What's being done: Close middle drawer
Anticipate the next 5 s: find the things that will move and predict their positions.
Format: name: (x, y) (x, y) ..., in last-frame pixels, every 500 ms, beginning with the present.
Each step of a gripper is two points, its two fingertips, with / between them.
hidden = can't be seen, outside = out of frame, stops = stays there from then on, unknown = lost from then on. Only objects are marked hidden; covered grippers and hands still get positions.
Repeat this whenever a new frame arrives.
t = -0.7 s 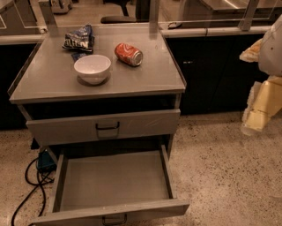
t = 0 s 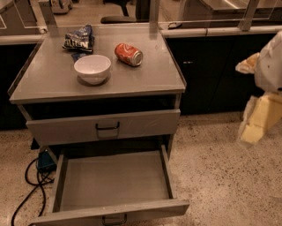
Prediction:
gray drawer with black handle: (113, 185) (113, 185) (113, 185) (113, 185) (113, 185) (113, 185) (113, 185) (113, 185) (113, 185) (112, 174) (112, 169)
robot gripper: (236, 68)/(244, 145) (218, 115)/(221, 186) (205, 156)/(207, 213) (197, 185)/(199, 224) (190, 196)/(193, 224) (188, 201)/(191, 224) (178, 214)/(178, 224) (167, 219)/(165, 224) (158, 211)/(158, 224) (156, 192)/(156, 224) (156, 190)/(156, 224)

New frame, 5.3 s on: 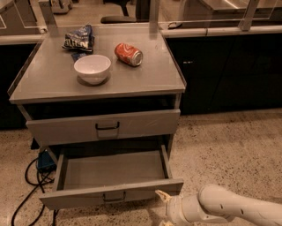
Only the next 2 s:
gray drawer with black handle: (112, 169) (112, 168) (112, 162) (112, 154) (112, 146)
robot gripper: (156, 192)/(155, 224) (160, 191)/(157, 224) (161, 183)/(156, 219) (162, 172)/(154, 207) (162, 160)/(152, 196)

